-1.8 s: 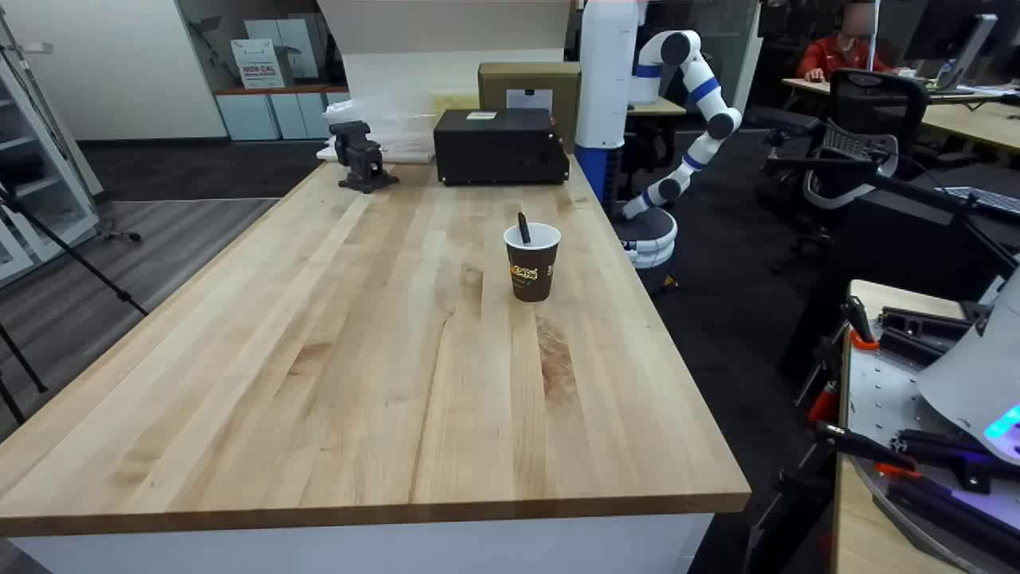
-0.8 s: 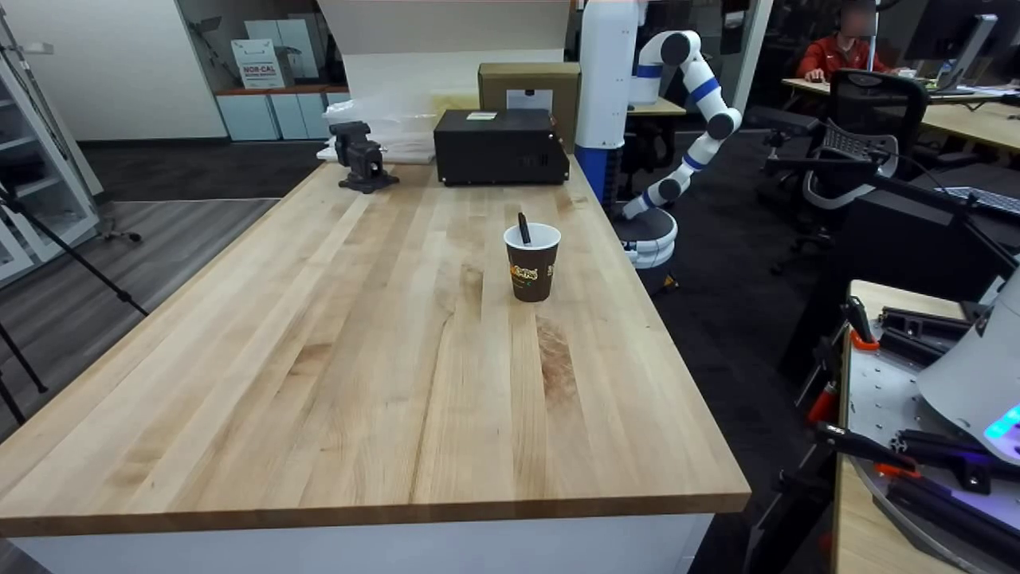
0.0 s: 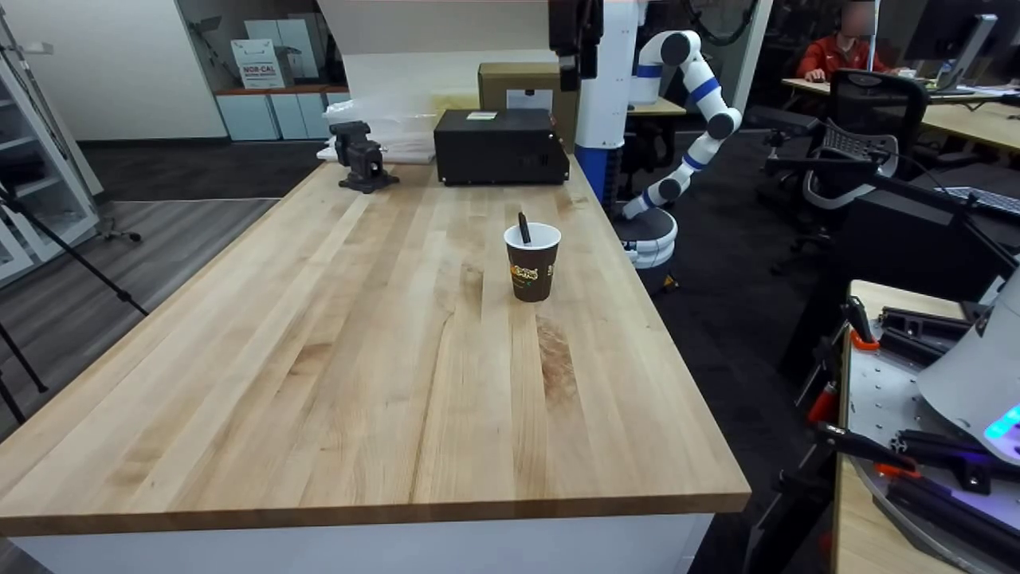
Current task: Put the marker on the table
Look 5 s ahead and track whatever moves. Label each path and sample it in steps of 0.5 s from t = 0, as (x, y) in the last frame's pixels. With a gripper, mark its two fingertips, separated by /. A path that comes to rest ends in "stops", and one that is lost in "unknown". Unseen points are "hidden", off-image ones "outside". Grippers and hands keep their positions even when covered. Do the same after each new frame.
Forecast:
gripper: (588, 78)/(572, 91) (535, 120)/(513, 139) (526, 168)/(502, 187) (537, 193)/(509, 206) (541, 204)/(513, 218) (537, 210)/(515, 223) (540, 208)/(515, 226) (531, 217)/(519, 226) (521, 214)/(521, 214) (527, 209)/(514, 220) (540, 210)/(524, 224)

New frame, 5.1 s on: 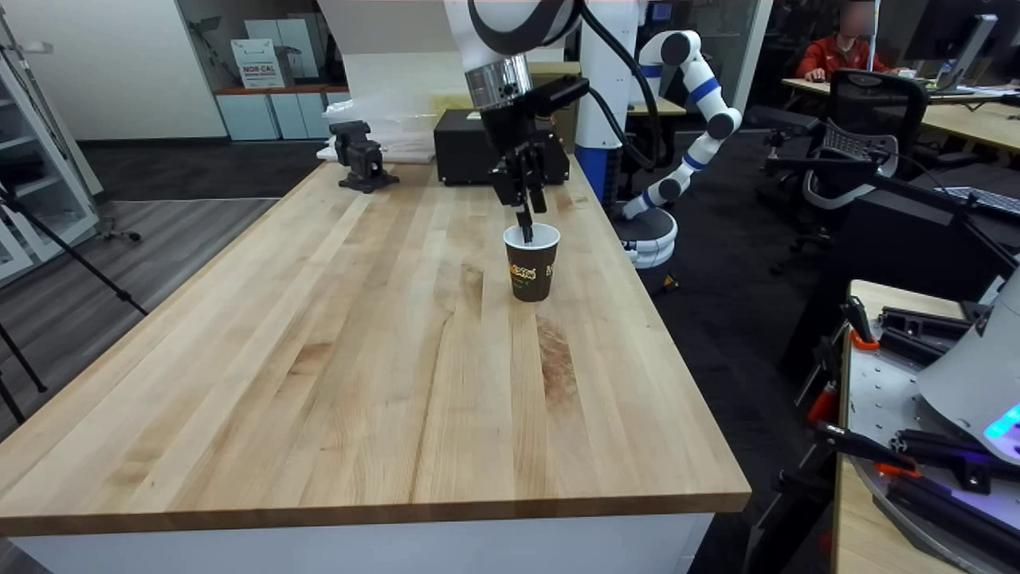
gray marker with black cap: (529, 252) (528, 252) (528, 252) (528, 252) (528, 252) (528, 252) (528, 252) (534, 248) (542, 235) (531, 220) (508, 207)
brown paper cup: (532, 262) (532, 262) (532, 262) (532, 262) (532, 262) (532, 262) (532, 262) (543, 254) (553, 251) stops
gripper: (541, 212)/(527, 225) (537, 218)/(535, 219) (538, 210)/(528, 220) (537, 210)/(527, 219) (533, 216)/(530, 218) (535, 213)/(521, 226) (527, 214)/(519, 222) (521, 214)/(519, 216) (523, 210)/(521, 212) (537, 159)/(535, 161) (495, 102)/(493, 104)

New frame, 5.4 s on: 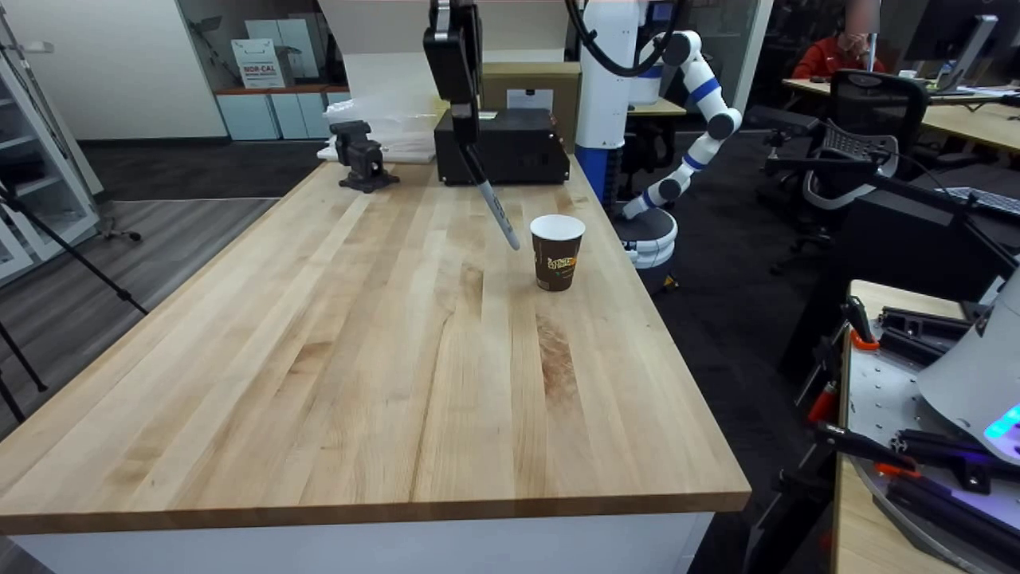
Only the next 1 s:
gray marker with black cap: (489, 196) (481, 253) (472, 309)
gripper: (467, 139)/(466, 142) (462, 208)/(461, 212) (445, 263)/(444, 268)

